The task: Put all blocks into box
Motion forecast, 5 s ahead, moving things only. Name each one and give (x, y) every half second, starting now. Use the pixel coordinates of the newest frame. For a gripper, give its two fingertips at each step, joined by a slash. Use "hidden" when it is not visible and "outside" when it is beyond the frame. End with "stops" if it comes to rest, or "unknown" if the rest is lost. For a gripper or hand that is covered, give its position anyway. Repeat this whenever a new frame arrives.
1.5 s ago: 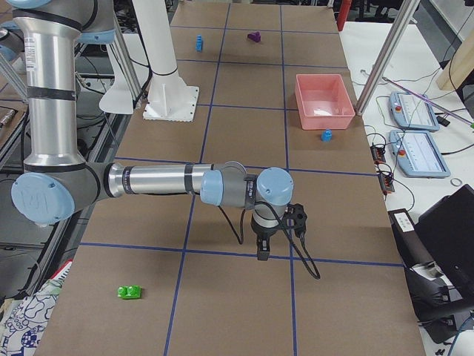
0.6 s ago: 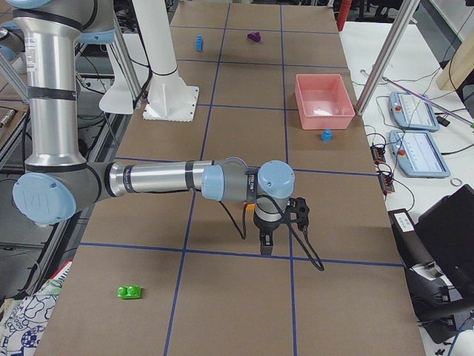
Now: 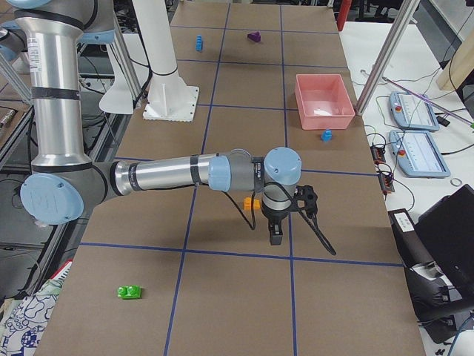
purple block: (254, 36) (254, 36) (254, 36) (254, 36) (254, 36) (254, 36) (254, 36) (254, 36) (256, 36) (259, 34) (263, 33)
robot's left gripper: outside outside outside outside (271, 7)/(265, 13) (264, 19)/(257, 24) (261, 27)/(253, 32) (261, 31)/(253, 36) (260, 34)/(253, 38) (258, 36)/(255, 37) (264, 33)/(261, 35)
robot's right gripper: (270, 214)/(273, 241) (276, 207)/(282, 232) (281, 192)/(289, 215) (280, 179)/(291, 200) (278, 172)/(289, 192) stops

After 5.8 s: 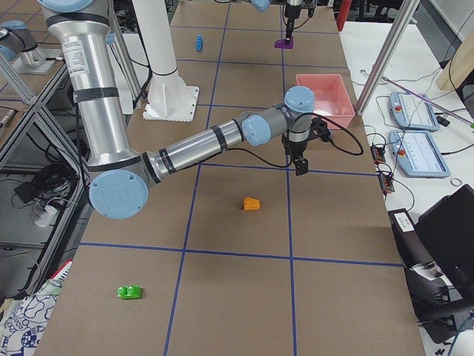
purple block: (284, 44) (296, 60) (308, 77) (311, 84) (312, 90) (313, 95) stops
orange block: (251, 204) (251, 204) (251, 204) (251, 204) (251, 204) (251, 204) (252, 204) (252, 204) (255, 198) (264, 174) (284, 139)
robot's left gripper: (287, 42)/(286, 45) (304, 61)/(305, 64) (312, 73)/(314, 76) (312, 69)/(317, 77) (309, 55)/(311, 61) (297, 34)/(294, 38) (293, 28)/(289, 32) stops
robot's right gripper: (288, 155)/(299, 174) (290, 153)/(300, 171) (291, 150)/(301, 168) (296, 145)/(305, 162) (299, 150)/(308, 166) (276, 176)/(283, 194) (260, 191)/(263, 210) (250, 196)/(253, 214) (247, 199)/(248, 207) (260, 171)/(261, 177) (280, 128)/(282, 133)

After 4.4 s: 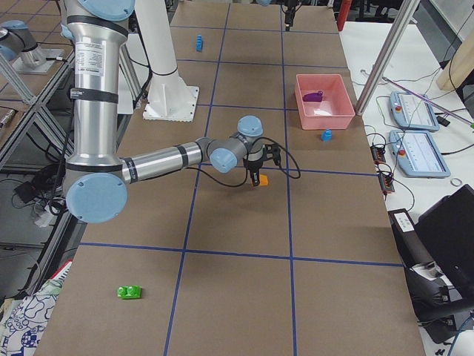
orange block: (261, 180) (280, 145) (300, 110) (310, 95) (312, 98) (308, 102) stops
robot's left gripper: (291, 28)/(287, 32) (290, 28)/(287, 32) (290, 28)/(286, 32) (290, 28)/(286, 32) (290, 28)/(286, 32) (286, 26)/(283, 30) (267, 24)/(263, 28) (247, 20)/(240, 25) (235, 14)/(226, 19) (228, 16)/(218, 21) (218, 29)/(208, 34)
robot's right gripper: (255, 179)/(256, 185) (277, 134)/(279, 140) (294, 103)/(295, 108) (309, 90)/(310, 95) (312, 88)/(313, 92) (313, 80)/(314, 92) (310, 77)/(311, 89) (300, 85)/(302, 97) (291, 90)/(293, 103) (289, 92)/(292, 105) (290, 96)/(293, 109)

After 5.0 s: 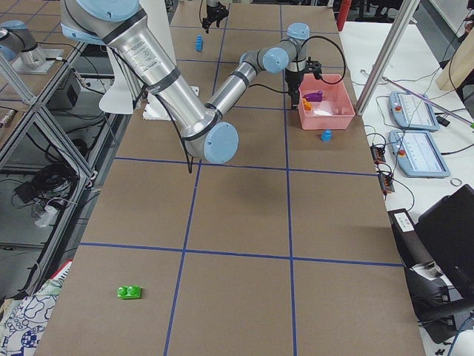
robot's left gripper: (219, 28)/(209, 33) (207, 32)/(197, 37) (202, 32)/(191, 38) (201, 34)/(189, 39) (202, 35)/(190, 39) (204, 36)/(192, 40) (203, 38)/(192, 42) (203, 40)/(193, 43) (202, 40)/(195, 43) (203, 41)/(199, 42) (205, 39)/(202, 41)

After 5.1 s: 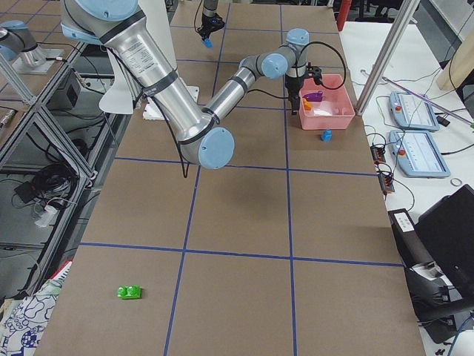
long blue block: (207, 41) (232, 39) (257, 37) (280, 43) (302, 55) (323, 67) hidden hidden hidden hidden hidden
robot's left gripper: (207, 40)/(204, 42) (225, 42)/(222, 44) (252, 37)/(250, 39) (282, 36)/(280, 38) (306, 47)/(307, 50) (320, 63)/(321, 65) (315, 77)/(317, 80) (312, 74)/(316, 83) (312, 66)/(315, 74) stops
robot's right gripper: (290, 102)/(294, 115) (295, 103)/(300, 116) (304, 108)/(310, 121) (315, 113)/(322, 127) (321, 116)/(328, 130) (325, 120)/(331, 134) (320, 122)/(326, 136) (317, 123)/(322, 136) (323, 123)/(328, 137) stops

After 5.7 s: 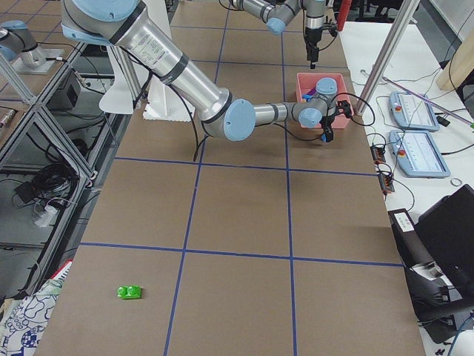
small blue block: (326, 136) (325, 137) (327, 137) (329, 136) (331, 134) (329, 123) (328, 111) (326, 101) (325, 105) (324, 108) (323, 111)
robot's left gripper: (309, 61)/(312, 69) (309, 61)/(312, 69) (309, 61)/(312, 69) (309, 61)/(312, 69) (307, 60)/(310, 68) (300, 53)/(300, 60) (299, 51)/(299, 58) (299, 51)/(298, 58) (299, 37)/(296, 44) (301, 11)/(295, 19) outside/(287, 1)
robot's right gripper: (324, 128)/(328, 141) (323, 130)/(327, 142) (323, 132)/(326, 140) (323, 134)/(325, 139) (329, 131)/(331, 136) (333, 112)/(334, 117) (332, 97)/(332, 103) (326, 91)/(327, 99) (325, 82)/(326, 95) (313, 84)/(316, 97) (295, 117)/(300, 133)

